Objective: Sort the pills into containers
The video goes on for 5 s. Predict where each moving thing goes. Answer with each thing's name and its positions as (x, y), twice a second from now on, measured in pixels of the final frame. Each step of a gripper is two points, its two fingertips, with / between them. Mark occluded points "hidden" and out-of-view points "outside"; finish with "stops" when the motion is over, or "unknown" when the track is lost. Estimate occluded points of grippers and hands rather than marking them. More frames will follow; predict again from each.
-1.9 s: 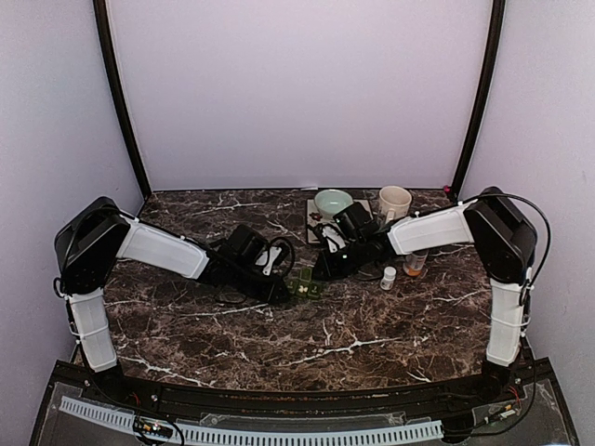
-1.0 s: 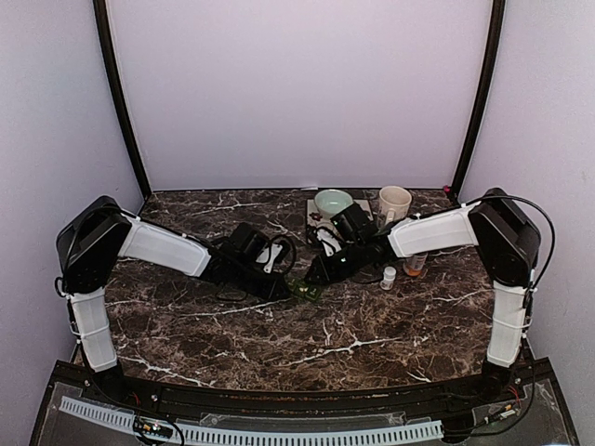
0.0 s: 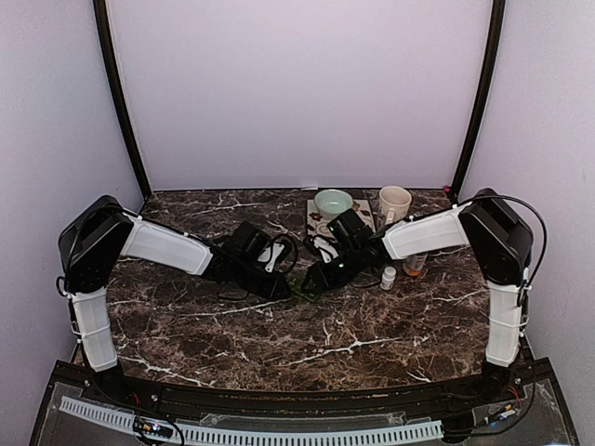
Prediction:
green pill organizer: (303, 290) (302, 289) (301, 288) (300, 286) (300, 286) (298, 290) (291, 296) (286, 283) (284, 274) (281, 264) (281, 263)
robot's left gripper: (284, 292)/(290, 294) (284, 292)/(290, 294) (284, 292)/(290, 294) (284, 292)/(290, 294) (284, 292)/(290, 294) (282, 290)/(293, 293) (274, 279)/(284, 279) (271, 269)/(278, 265) (274, 271)/(278, 267) (268, 275)/(274, 269) (272, 272)/(278, 266)
robot's right gripper: (302, 290)/(313, 288) (300, 291)/(311, 289) (298, 290)/(307, 288) (297, 286)/(304, 285) (297, 286)/(304, 285) (296, 286)/(302, 286) (293, 296)/(298, 298) (286, 279)/(290, 283) (283, 270)/(287, 274) (283, 261)/(287, 265) (282, 260)/(286, 264)

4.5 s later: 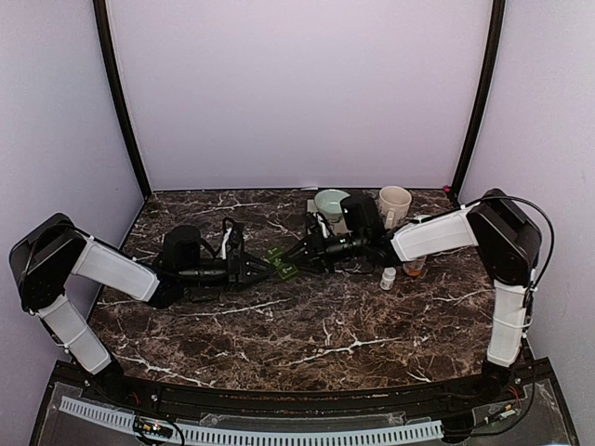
green pill organizer: (281, 263) (281, 263) (280, 266) (280, 263) (279, 262) (278, 261) (277, 259) (276, 257) (272, 255) (270, 254) (267, 253)
robot's left gripper: (268, 275)/(274, 269) (272, 272)/(278, 266) (271, 266)/(275, 261) (273, 265)/(276, 261) (274, 264)/(275, 260) (273, 263)/(275, 259) (264, 260)/(268, 257) (265, 254)/(271, 252) (260, 257)/(266, 254) stops
robot's right gripper: (283, 260)/(287, 265) (282, 260)/(286, 264) (283, 263)/(286, 268) (281, 261)/(284, 265) (281, 260)/(284, 264) (278, 254)/(285, 261) (287, 252)/(300, 255) (279, 258)/(295, 252) (274, 267)/(291, 258) (269, 268)/(286, 259) (268, 272)/(283, 262)

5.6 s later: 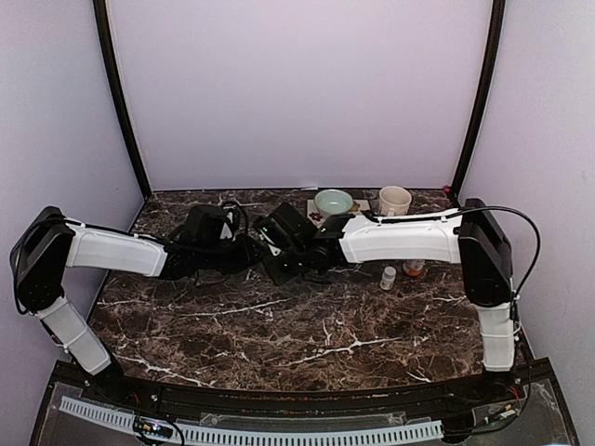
green pill organizer: (265, 253) hidden hidden hidden (277, 260) (275, 258) (272, 256) (273, 256) stops
robot's right gripper: (269, 270)/(281, 263) (271, 267)/(277, 264) (274, 266)/(275, 265) (278, 265)/(279, 265) (290, 254)/(299, 250) (274, 268)/(296, 256) (271, 271)/(292, 258) (273, 270)/(290, 259) (276, 269)/(290, 260) (275, 269)/(289, 262) (277, 271)/(290, 265)

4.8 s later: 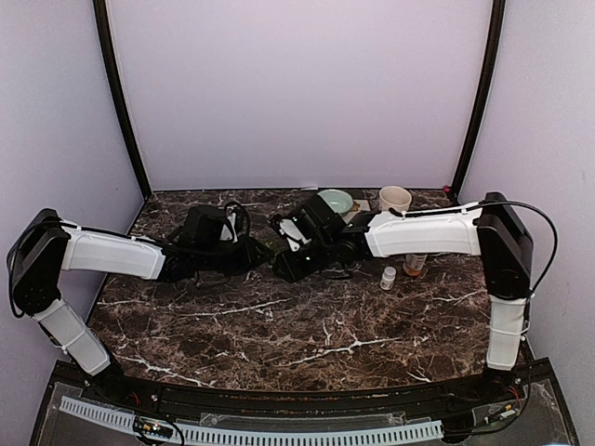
green pill organizer: (277, 257) (278, 258) (278, 258) (276, 258) (275, 257) (272, 257) hidden (277, 261) (278, 261) (280, 264) (281, 271)
robot's left gripper: (266, 258)/(272, 254) (267, 256)/(273, 253) (267, 258)/(273, 255) (267, 260)/(273, 257) (267, 260)/(273, 257) (267, 261)/(273, 258) (265, 260)/(271, 256) (264, 259)/(269, 256) (267, 260)/(273, 257) (270, 268)/(275, 265) (272, 275)/(277, 272)
robot's right gripper: (276, 271)/(289, 265) (278, 269)/(290, 265) (280, 258)/(295, 254) (270, 268)/(290, 257) (275, 272)/(291, 261) (273, 275)/(288, 264) (276, 271)/(281, 267) (278, 270)/(279, 269) (299, 270)/(304, 267) (284, 274)/(300, 264) (280, 285)/(298, 273)

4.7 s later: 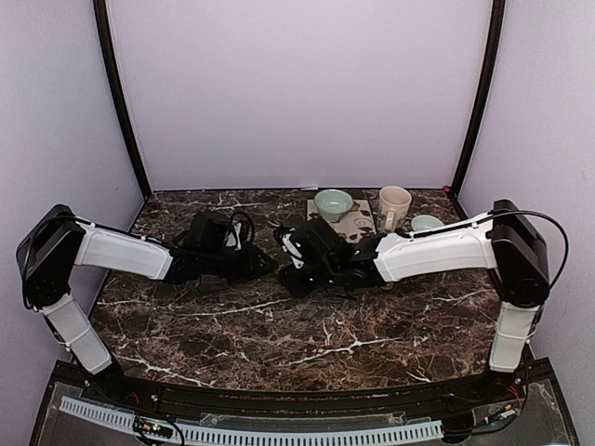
green pill organizer: (281, 266) (281, 273) (281, 278) (282, 281) (282, 281) (282, 281) (283, 281) (283, 281) (284, 283) stops
robot's left gripper: (271, 269)/(276, 266) (272, 279)/(278, 275) (273, 282)/(278, 279) (274, 283)/(279, 279) (273, 283)/(278, 279) (273, 282)/(278, 278) (273, 282)/(278, 278) (273, 283)/(278, 280) (274, 285)/(274, 285) stops
robot's right gripper: (280, 280)/(298, 269) (280, 287)/(297, 276) (280, 294)/(296, 283) (282, 297)/(295, 288) (282, 296)/(294, 288) (282, 294)/(293, 289) (283, 293)/(293, 290) (286, 290)/(298, 288) (292, 284)/(302, 282) stops

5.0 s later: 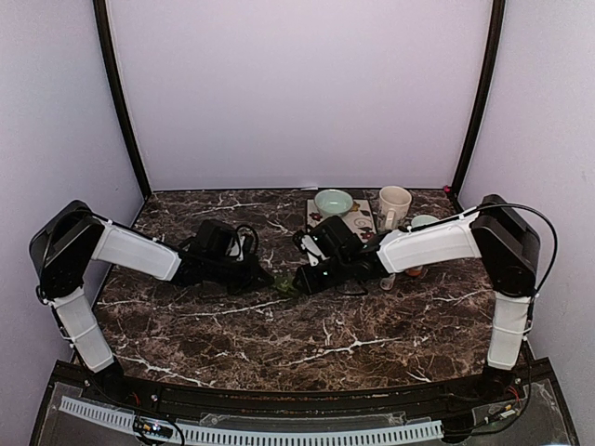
robot's left gripper: (273, 282)/(273, 282) (275, 279)/(277, 277) (279, 278)/(280, 277) (282, 281)/(283, 280) stops
robot's right gripper: (294, 284)/(304, 281) (287, 292)/(304, 282) (290, 291)/(306, 280) (288, 290)/(303, 279) (287, 294)/(301, 282) (290, 296)/(301, 286) (291, 294)/(302, 284) (292, 292)/(304, 281) (293, 294)/(306, 282) (296, 289)/(305, 282) (297, 285)/(304, 279)

